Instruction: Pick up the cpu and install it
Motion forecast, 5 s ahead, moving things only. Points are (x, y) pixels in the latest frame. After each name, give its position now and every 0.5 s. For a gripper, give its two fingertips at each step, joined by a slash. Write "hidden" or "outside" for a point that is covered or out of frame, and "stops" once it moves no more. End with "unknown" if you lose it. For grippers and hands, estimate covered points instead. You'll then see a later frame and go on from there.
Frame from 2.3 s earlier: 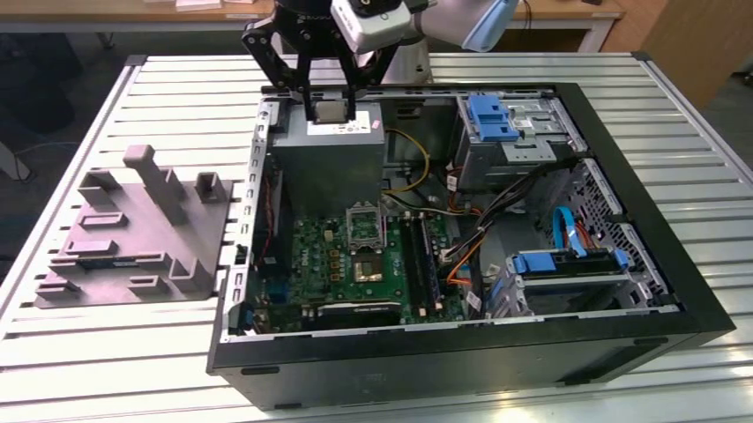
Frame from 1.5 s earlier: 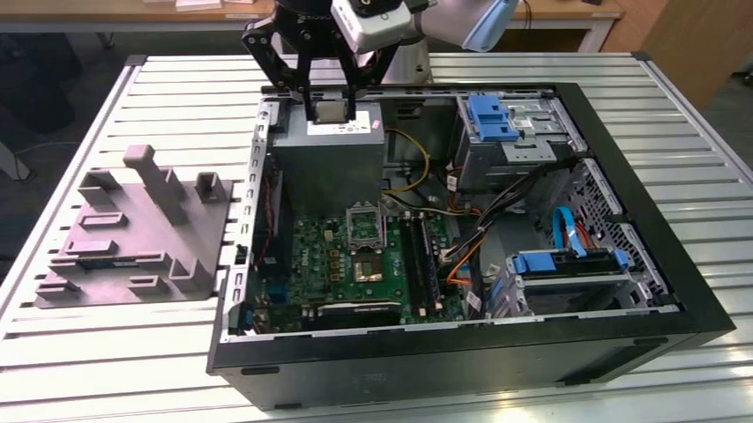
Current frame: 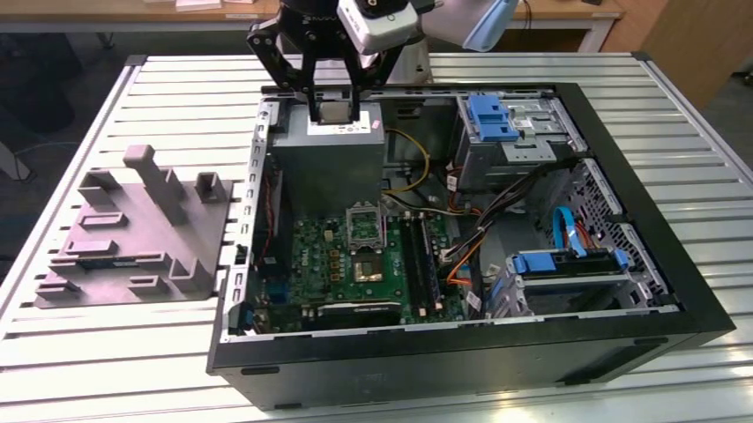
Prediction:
silver square CPU chip: (334, 112) (335, 113) (337, 115) (339, 115) (341, 115) (342, 117) (344, 120) (345, 124) (347, 129) stops
gripper: (355, 120)/(320, 121) (355, 121)/(320, 122) (357, 123)/(322, 125) (362, 124)/(327, 126) (363, 124)/(327, 126) (363, 126)/(327, 128) (363, 128)/(328, 129) (366, 130)/(331, 132) (368, 137)/(332, 139) stops

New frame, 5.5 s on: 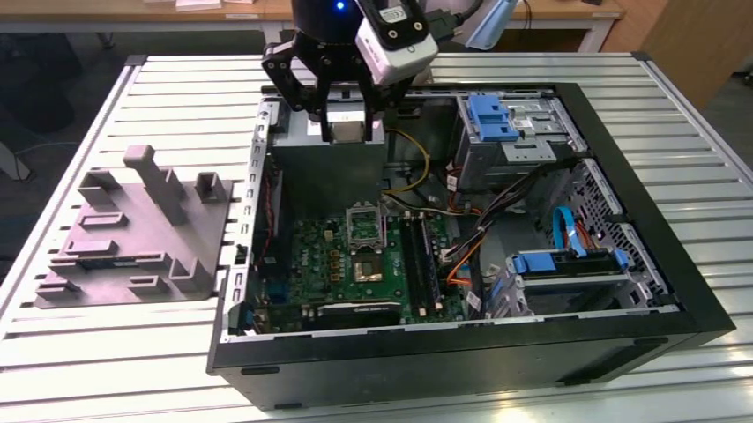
silver square CPU chip: (347, 132) (347, 137) (348, 144) (352, 152) (356, 157) (359, 165) (360, 173) (361, 176) stops
gripper: (367, 140)/(332, 141) (368, 145)/(332, 146) (369, 152)/(333, 154) (372, 159)/(337, 161) (377, 166)/(342, 167) (380, 173)/(346, 174) (381, 179)/(347, 181) (381, 184)/(348, 186) stops

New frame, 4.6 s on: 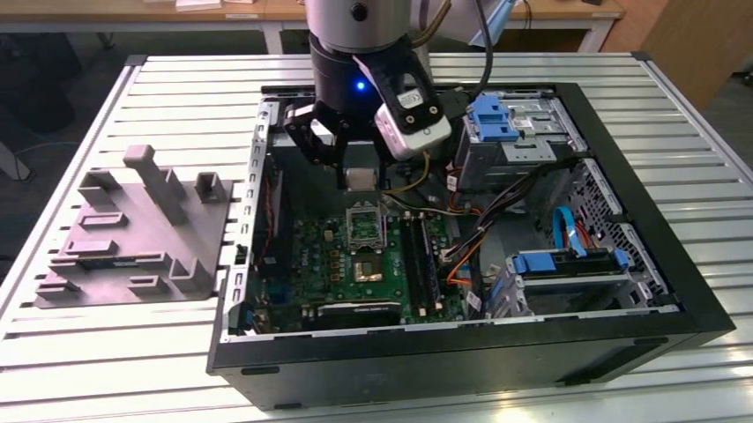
silver square CPU chip: (361, 179) (361, 182) (361, 186) (362, 192) (365, 197) (366, 203) (367, 208) (368, 214) (368, 218) stops
gripper: (381, 186)/(348, 188) (381, 188)/(348, 189) (382, 193)/(348, 194) (383, 198)/(350, 200) (385, 205)/(353, 206) (388, 210)/(356, 211) (388, 216)/(356, 217) (388, 222)/(357, 223) (388, 226)/(357, 228) stops

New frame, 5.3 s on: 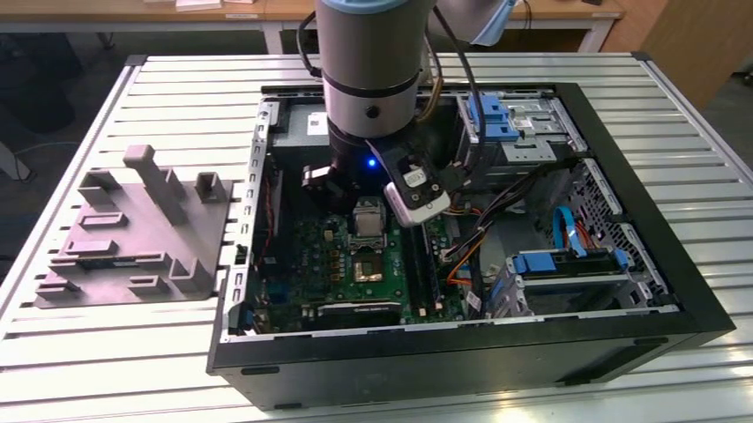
silver square CPU chip: (368, 223) (368, 224) (368, 229) (368, 234) (368, 239) (369, 242) (369, 245) stops
gripper: (388, 230)/(358, 231) (388, 230)/(358, 232) (388, 235)/(358, 236) (388, 240)/(358, 242) (388, 244)/(358, 246) (388, 248)/(359, 250) (388, 250)/(359, 252) stops

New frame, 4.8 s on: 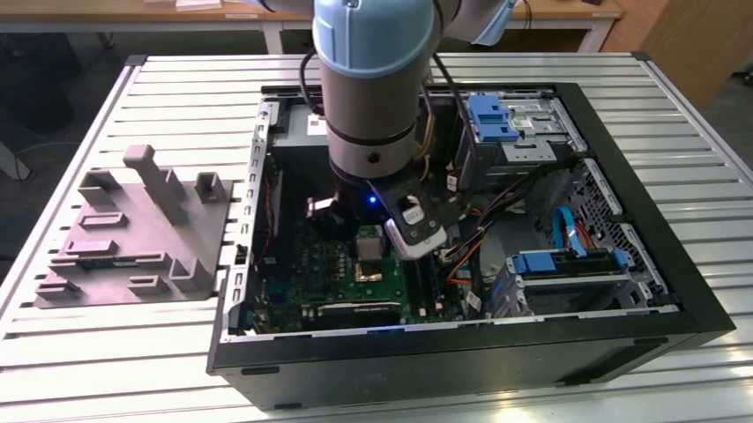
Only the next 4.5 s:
silver square CPU chip: (368, 249) (368, 253) (368, 256) (368, 261) stops
gripper: (388, 254)/(359, 255) (388, 257)/(359, 259) (388, 261)/(359, 263) (388, 265)/(359, 267) (387, 268)/(359, 270) stops

